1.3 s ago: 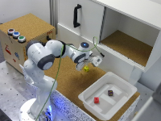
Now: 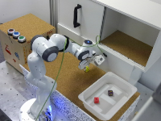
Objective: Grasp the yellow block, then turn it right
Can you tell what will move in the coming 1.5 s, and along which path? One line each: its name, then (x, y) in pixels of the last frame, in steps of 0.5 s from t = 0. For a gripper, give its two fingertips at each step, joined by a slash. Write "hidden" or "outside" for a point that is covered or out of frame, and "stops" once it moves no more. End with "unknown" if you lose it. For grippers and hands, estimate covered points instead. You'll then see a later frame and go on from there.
yellow block: (86, 69) (86, 67) (87, 65) (86, 64)
gripper: (89, 66)/(86, 68) (89, 64)/(86, 65) (90, 62)/(87, 63) (90, 62)/(86, 62)

